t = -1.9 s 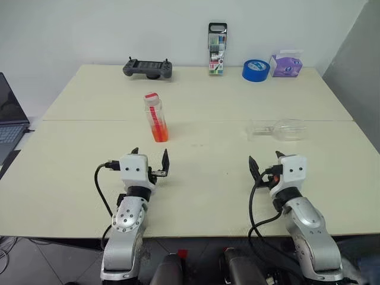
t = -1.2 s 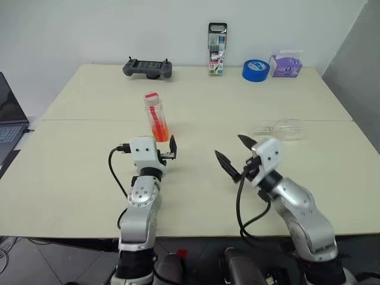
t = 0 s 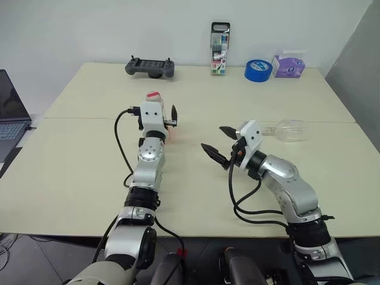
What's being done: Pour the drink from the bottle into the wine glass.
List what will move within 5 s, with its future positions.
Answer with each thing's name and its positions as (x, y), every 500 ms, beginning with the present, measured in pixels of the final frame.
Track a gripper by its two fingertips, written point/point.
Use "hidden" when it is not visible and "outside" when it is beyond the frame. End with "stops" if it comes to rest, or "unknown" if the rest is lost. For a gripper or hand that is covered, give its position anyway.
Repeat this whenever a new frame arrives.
clear plastic drink bottle: (157, 118) (159, 117) (180, 127) (201, 137) (215, 143) (221, 143) (226, 147) (229, 147) stops
white bottle cap with red stripe: (153, 97) (154, 96) (178, 106) (203, 115) (219, 121) (225, 123) (230, 125) (233, 125) stops
left gripper: (144, 105)/(173, 105) (148, 104)/(169, 103) (171, 111)/(191, 117) (194, 119)/(213, 131) (209, 124)/(227, 139) (215, 125)/(232, 141) (221, 129)/(238, 144) (224, 129)/(242, 144) stops
right gripper: (201, 143)/(219, 127) (200, 144)/(218, 128) (201, 136)/(222, 121) (202, 128)/(226, 115) (204, 125)/(228, 112) (211, 129)/(229, 116) (219, 135)/(233, 118) (211, 131)/(225, 112) (213, 124)/(239, 113) (218, 123)/(245, 116) (223, 123)/(244, 117)

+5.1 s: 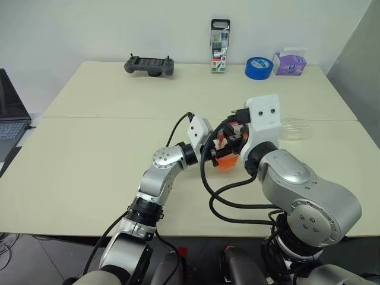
clear plastic drink bottle: (229, 145) (231, 144) (233, 143) (235, 143) (236, 143) (238, 142) (238, 141) stops
white bottle cap with red stripe: (234, 124) (235, 123) (237, 122) (239, 121) (240, 121) (241, 121) (241, 120) (241, 118) stops
left gripper: (226, 129)/(243, 142) (228, 127)/(245, 140) (230, 126)/(248, 138) (232, 125)/(249, 138) (233, 125)/(250, 138) (234, 123)/(251, 137) stops
right gripper: (224, 123)/(243, 118) (226, 122)/(242, 110) (228, 120)/(241, 102) (223, 124)/(239, 104) (225, 117)/(251, 106) (226, 114)/(253, 106) (227, 114)/(254, 107) (228, 123)/(252, 116) (220, 126)/(248, 118) (224, 114)/(249, 109) (229, 114)/(249, 110)

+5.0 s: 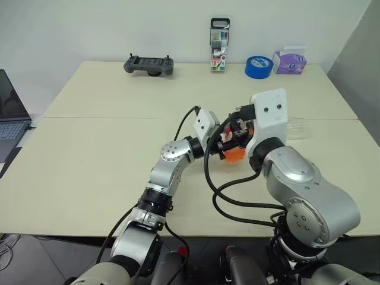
clear plastic drink bottle: (236, 138) (238, 138) (237, 137) (239, 136) (241, 136) (242, 137) (240, 138) (239, 136) (239, 135) (238, 133) (226, 132)
white bottle cap with red stripe: (239, 118) (241, 118) (240, 116) (242, 115) (244, 115) (245, 116) (242, 117) (241, 116) (242, 114) (248, 115) (272, 141)
left gripper: (233, 121)/(251, 134) (234, 121)/(253, 134) (234, 120)/(251, 132) (235, 119)/(252, 132) (236, 120)/(254, 132) (237, 120)/(254, 133) (236, 121)/(253, 134) (235, 120)/(252, 133) (235, 119)/(252, 132) (233, 117)/(250, 129) (220, 116)/(238, 126)
right gripper: (229, 114)/(249, 110) (233, 120)/(240, 108) (231, 126)/(236, 106) (226, 117)/(241, 97) (221, 108)/(245, 95) (224, 110)/(249, 98) (229, 120)/(254, 107) (229, 124)/(254, 112) (228, 117)/(250, 107) (234, 115)/(252, 107) (258, 138)/(277, 132)

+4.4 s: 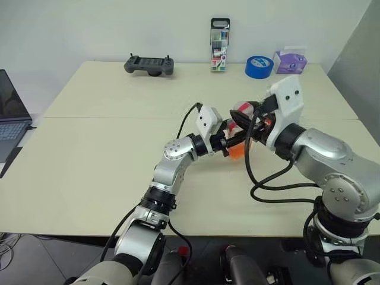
clear plastic drink bottle: (240, 133) (228, 132) (217, 131) (194, 121) (150, 114) (131, 115) (130, 116) (131, 116) stops
white bottle cap with red stripe: (243, 110) (267, 136) (291, 162) (300, 173) hidden (300, 173) (300, 173) (300, 173) (302, 174) hidden hidden
left gripper: (235, 118)/(252, 130) (223, 117)/(241, 127) (210, 116)/(229, 124) (184, 106)/(204, 112) (136, 100)/(157, 102) (115, 103)/(137, 102) (112, 105)/(139, 106) (111, 113)/(140, 113) (126, 128)/(154, 130) (159, 144)/(182, 151) (186, 139)/(208, 151)
right gripper: (230, 110)/(247, 102) (253, 133)/(272, 127) (276, 156)/(296, 152) (272, 152)/(297, 147) (190, 138)/(208, 124) (170, 145)/(187, 130) (171, 149)/(187, 134) (176, 148)/(193, 134) (193, 145)/(209, 134) (226, 135)/(242, 133) (248, 130)/(259, 130)

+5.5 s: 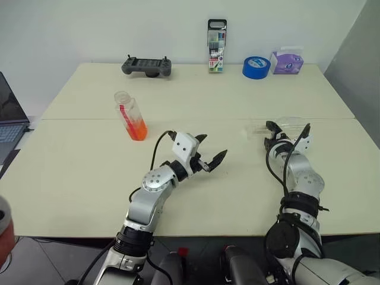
white bottle cap with red stripe: hidden hidden (294, 172) (298, 173) (301, 175) (301, 175) (301, 175) hidden (303, 175) stops
clear wine glass: (279, 129) (278, 128) (224, 97) (214, 111) (205, 122) stops
left gripper: (207, 135)/(227, 150) (202, 131)/(223, 145) (176, 155)/(197, 171) (166, 152)/(188, 166) (159, 150)/(182, 162) (160, 146)/(183, 157) (152, 140)/(176, 148) (128, 134)/(155, 137) (116, 116)/(146, 116) (118, 107)/(147, 106) (123, 99)/(152, 99)
right gripper: (267, 121)/(275, 123) (263, 119)/(278, 119) (207, 110)/(217, 109) (202, 121)/(211, 120) (198, 130)/(206, 128) (196, 139)/(211, 132) (202, 150)/(221, 138) (223, 158)/(238, 136) (217, 116)/(229, 85) (211, 99)/(228, 72) (211, 96)/(229, 71)

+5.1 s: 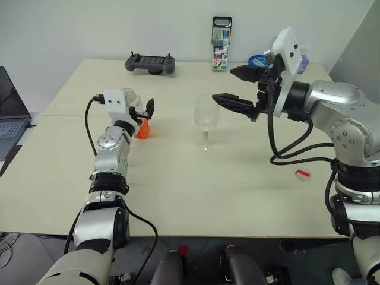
clear plastic drink bottle: (134, 115) (142, 111) (175, 80) (178, 83) (179, 80) (180, 77) (180, 73) (179, 71) (175, 70) (160, 74) (126, 107)
left gripper: (124, 97)/(153, 98) (130, 97)/(150, 97) (170, 66)/(190, 78) (191, 68)/(189, 89) (195, 68)/(189, 87) (199, 68)/(188, 84) (202, 66)/(188, 81) (200, 64)/(186, 79) (192, 62)/(183, 76) (158, 62)/(174, 65) (114, 93)/(134, 93)
right gripper: (211, 96)/(230, 71) (230, 106)/(253, 81) (247, 142)/(272, 126) (246, 144)/(271, 128) (243, 146)/(269, 128) (241, 147)/(266, 129) (239, 147)/(264, 129) (237, 145)/(262, 127) (234, 140)/(259, 122) (218, 121)/(244, 97) (178, 103)/(202, 81)

